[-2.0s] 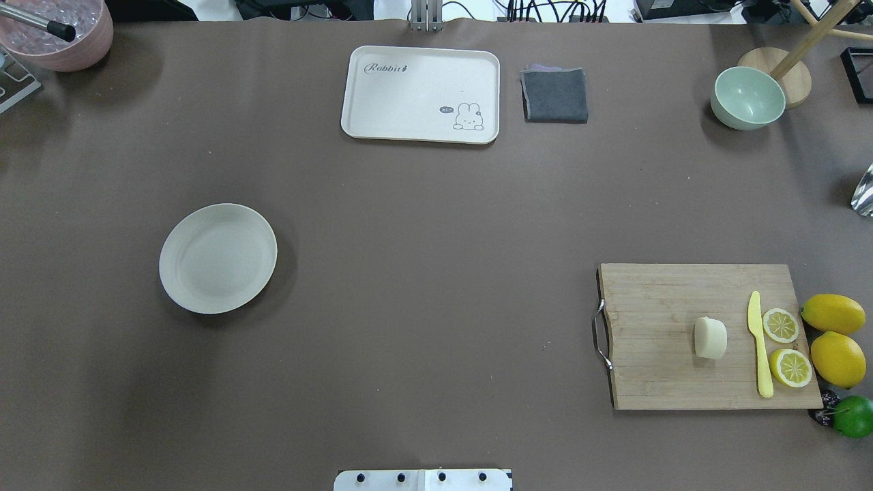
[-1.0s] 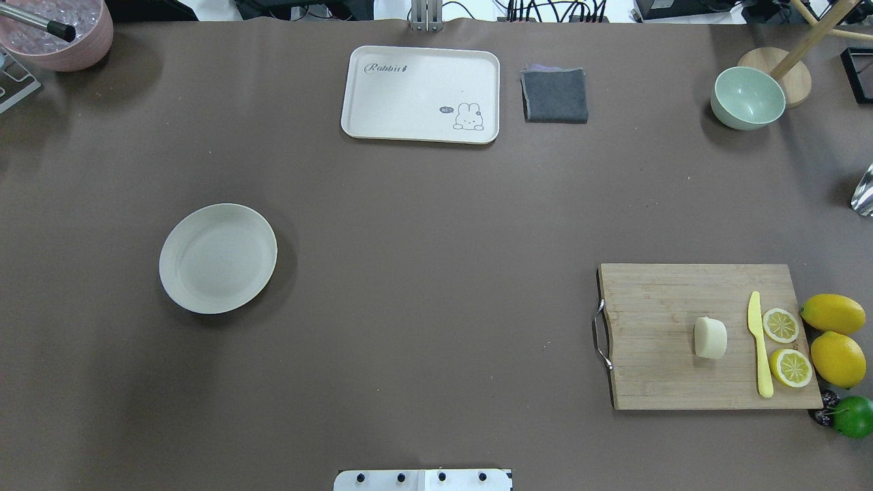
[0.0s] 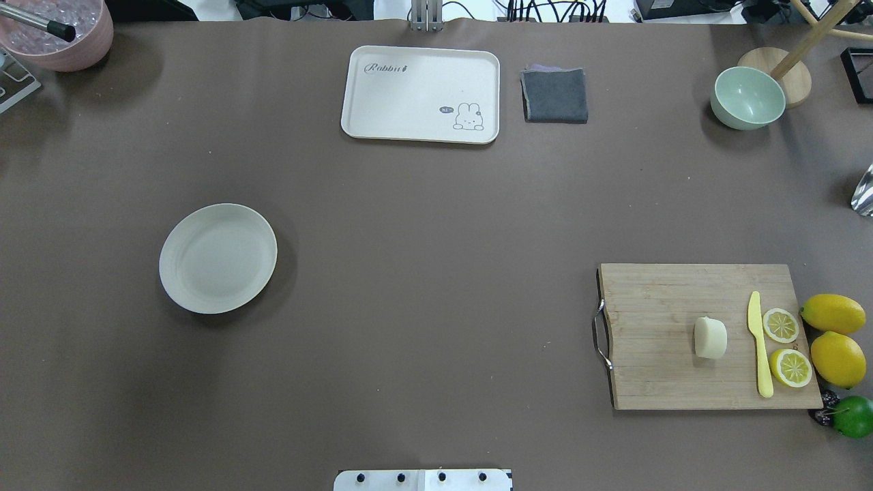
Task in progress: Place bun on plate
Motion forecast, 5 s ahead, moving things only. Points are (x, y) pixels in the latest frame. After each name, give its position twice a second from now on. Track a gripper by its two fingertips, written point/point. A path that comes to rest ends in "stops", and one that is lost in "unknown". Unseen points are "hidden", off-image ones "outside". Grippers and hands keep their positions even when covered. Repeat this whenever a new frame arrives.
round white plate: (218, 258) (218, 258) (218, 258) (218, 258) (218, 258) (218, 258) (218, 258) (218, 258) (218, 258) (246, 237) (303, 222)
robot's left gripper: outside outside outside outside outside/(24, 163) (69, 206)/(114, 212) (128, 232)/(169, 235) (147, 241)/(181, 243) (164, 246)/(179, 246) (189, 236)/(190, 236) (277, 221)/(278, 221)
robot's right gripper: outside outside outside outside (863, 180)/outside (776, 204)/(830, 197) (767, 209)/(820, 202) stops

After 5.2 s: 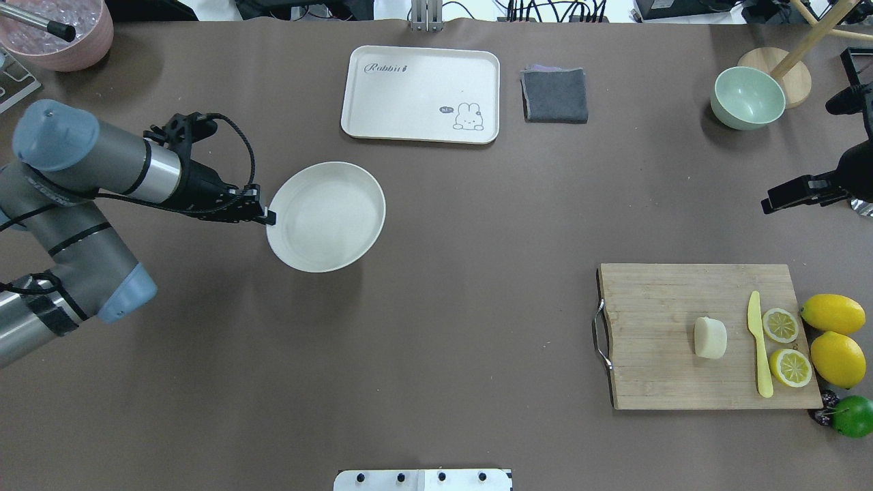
round white plate: (326, 217) (385, 255) (425, 283) stops
white bun: (711, 338) (711, 338) (711, 338) (711, 338) (711, 338) (711, 338) (711, 338) (711, 338) (709, 339) (701, 337) (667, 323)
robot's left gripper: (306, 230)/(308, 229) (359, 267)/(360, 267) (367, 287)/(369, 287) (349, 275)/(376, 271) (247, 207)/(293, 199) (87, 167)/(134, 171) (36, 160)/(85, 167) stops
robot's right gripper: (766, 207)/(820, 199) (766, 206)/(820, 199) (766, 206)/(820, 199) (763, 204)/(817, 199) (714, 220)/(769, 221) (685, 276)/(740, 277) (702, 316)/(755, 320) (684, 333)/(737, 337) (688, 336)/(724, 339) (687, 338)/(702, 339) (648, 320)/(653, 320)

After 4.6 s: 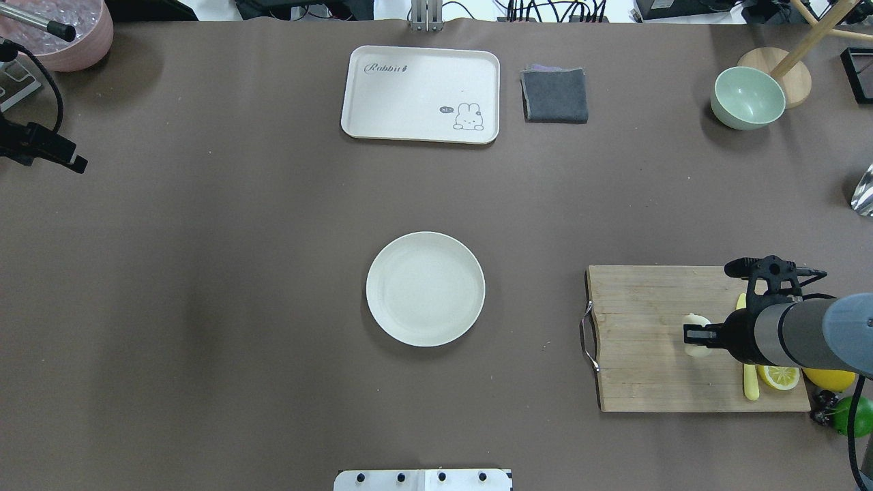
white bun: (698, 336) (657, 320) (576, 303) (489, 287) (461, 282) stops
robot's left gripper: (33, 160)/(82, 167) (32, 161)/(81, 168) (32, 163)/(81, 170) (29, 167)/(78, 174) (29, 168)/(78, 174) (4, 169)/(54, 174) outside outside outside stops
robot's right gripper: (687, 336)/(695, 336) (623, 311)/(628, 311) (492, 273)/(498, 274) (422, 260)/(446, 265) (401, 261)/(454, 272) (405, 257)/(458, 267) (438, 239)/(492, 247) (531, 188)/(586, 192) (709, 170)/(765, 165) outside outside

